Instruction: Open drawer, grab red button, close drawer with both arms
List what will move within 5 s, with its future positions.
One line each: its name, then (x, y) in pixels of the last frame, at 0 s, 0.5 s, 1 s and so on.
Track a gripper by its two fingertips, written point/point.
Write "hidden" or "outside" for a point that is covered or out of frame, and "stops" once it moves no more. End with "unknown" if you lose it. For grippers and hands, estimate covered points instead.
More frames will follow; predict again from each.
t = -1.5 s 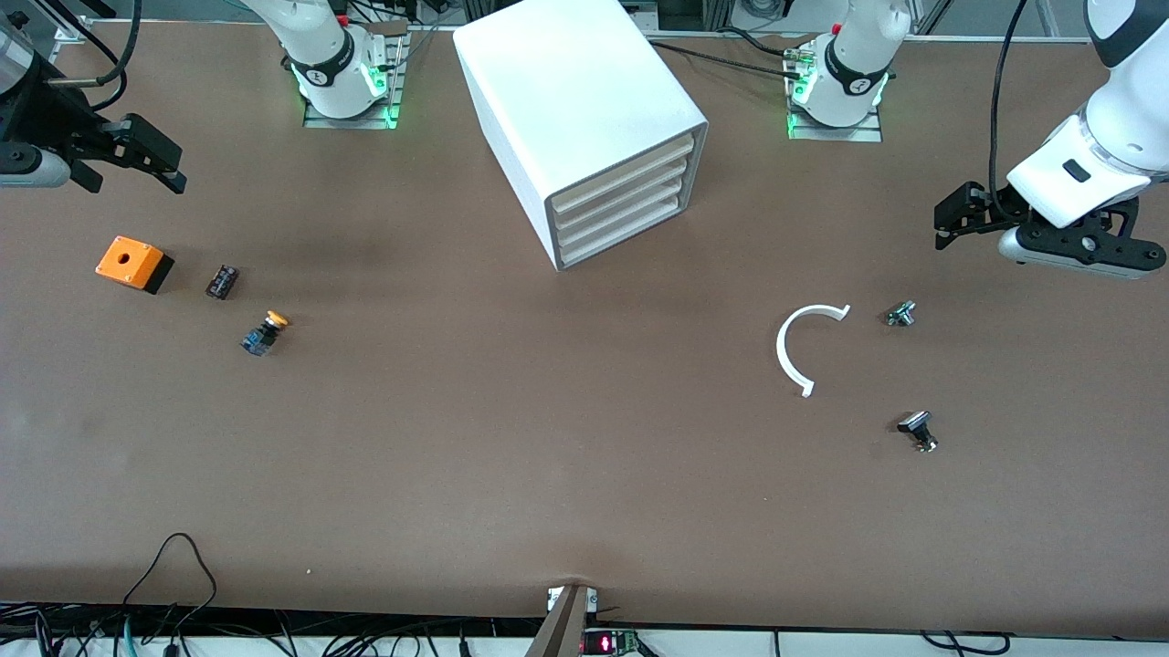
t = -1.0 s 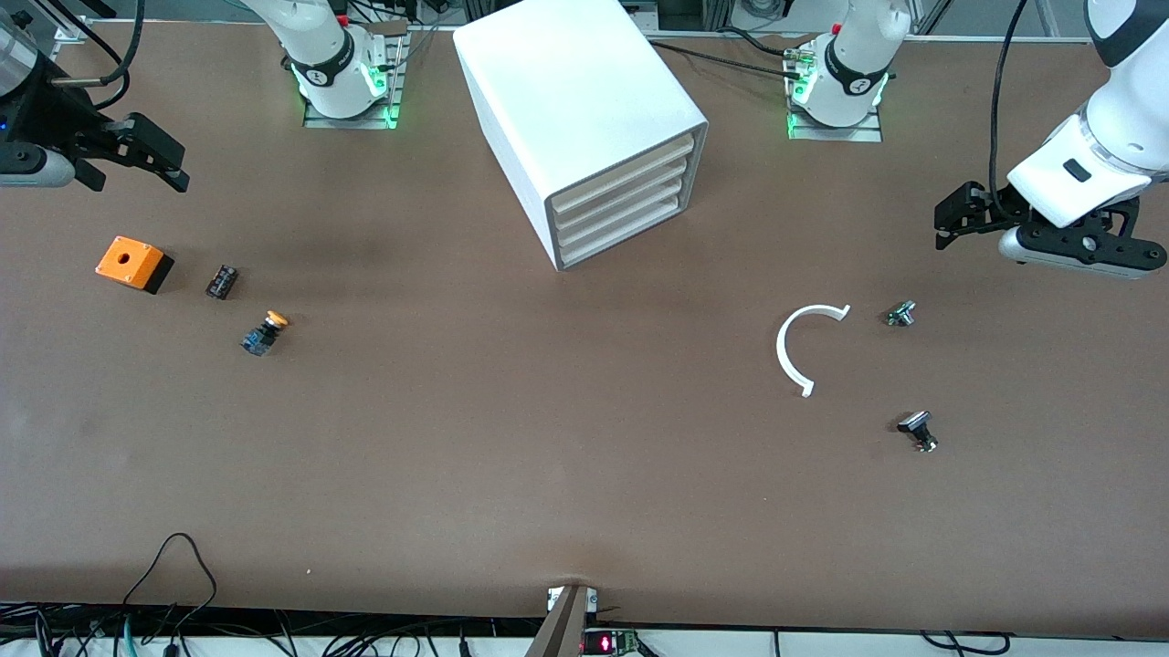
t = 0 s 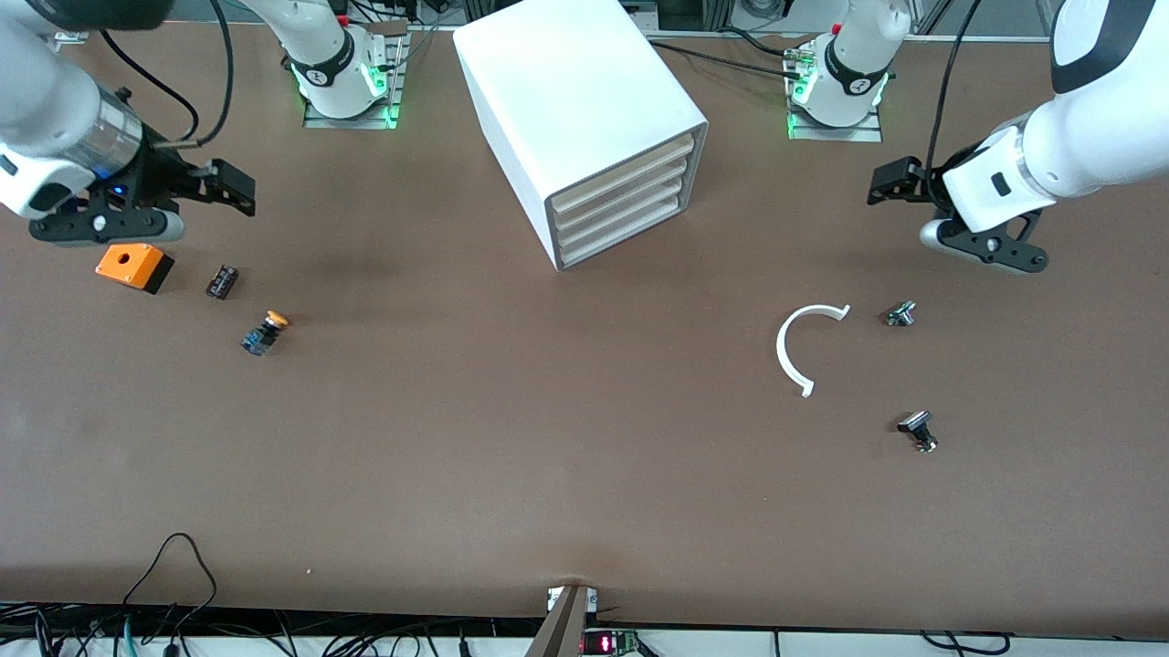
white drawer: (595, 141) (595, 141) (595, 141) (595, 141) (595, 141) (595, 141) (595, 141) (604, 157) (629, 203) (641, 223) (641, 223)
red push button: hidden hidden hidden hidden hidden hidden hidden hidden (642, 237) (656, 257) (656, 257)
robot's left gripper: (870, 198)/(930, 218) (795, 178)/(836, 204) (721, 220)/(737, 253) (682, 199)/(686, 224) (669, 190)/(670, 213) (659, 175)/(660, 194) (654, 178)/(654, 182) (662, 192)/(662, 197) (699, 248)/(700, 253) (717, 263)/(724, 275) (765, 276)/(799, 296)
robot's right gripper: (180, 214)/(249, 211) (250, 248)/(316, 247) (328, 253)/(388, 261) (382, 260)/(440, 274) (413, 263)/(470, 281) (435, 260)/(492, 279) (457, 267)/(513, 289) (489, 274)/(544, 300) (541, 277)/(595, 301) (593, 263)/(642, 292) (625, 248)/(670, 276)

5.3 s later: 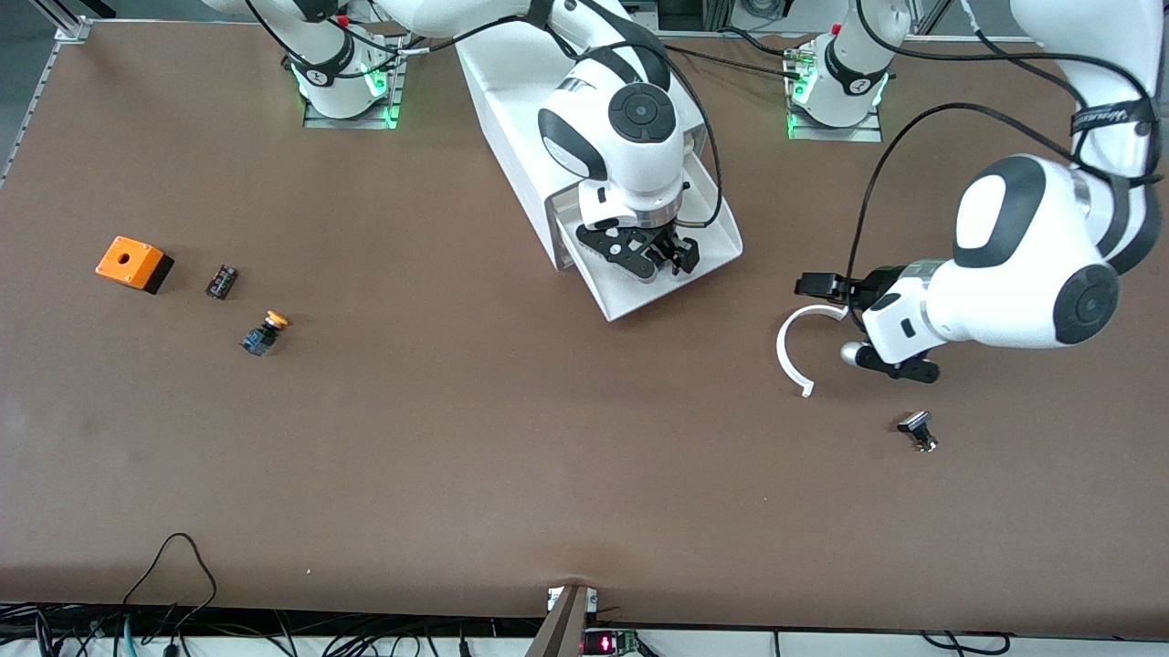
white drawer: (641, 223) (641, 223) (641, 223) (641, 223) (641, 223) (638, 219) (623, 191) (596, 142) stops
red push button: (656, 257) (656, 257) (656, 257) (622, 281) (520, 311) (410, 338) (340, 352) (316, 349) stops
robot's left gripper: (795, 286)/(843, 300) (858, 288)/(922, 302) (858, 315)/(922, 309) (838, 341)/(897, 330) (734, 339)/(783, 320) (681, 317)/(726, 298) (639, 276)/(684, 260) (616, 215)/(663, 201) (615, 211)/(662, 198) (664, 244)/(716, 230) (801, 281)/(867, 281)
robot's right gripper: (630, 243)/(675, 269) (625, 247)/(668, 272) (637, 257)/(657, 268) (607, 284)/(628, 296) (495, 322)/(523, 326) (389, 352)/(416, 351) (323, 367)/(347, 363) (304, 361)/(326, 357) (306, 362)/(327, 357) (278, 365)/(326, 354) (226, 336)/(284, 319)

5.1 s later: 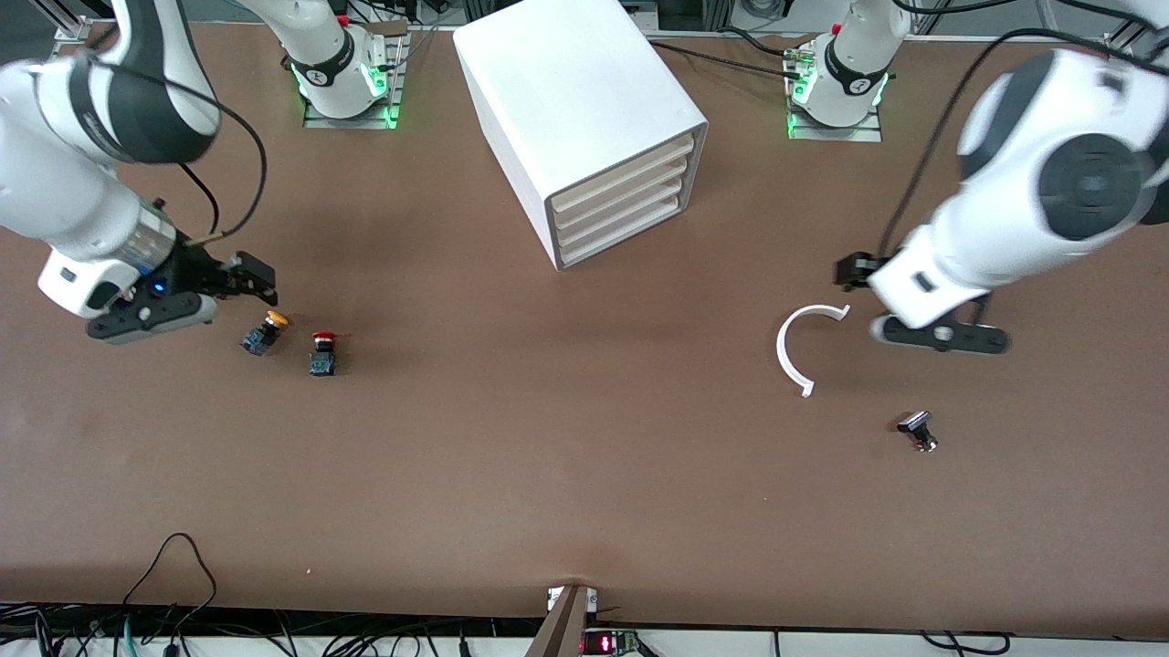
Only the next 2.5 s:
robot's left gripper: (843, 284)/(911, 291) (940, 278)/(1011, 294) (972, 252)/(1048, 260) (978, 239)/(1053, 246) (976, 238)/(1051, 245) unknown
robot's right gripper: (212, 319)/(272, 303) (151, 258)/(222, 246) (117, 215)/(193, 209) (111, 188)/(190, 188) (91, 187)/(171, 187) unknown

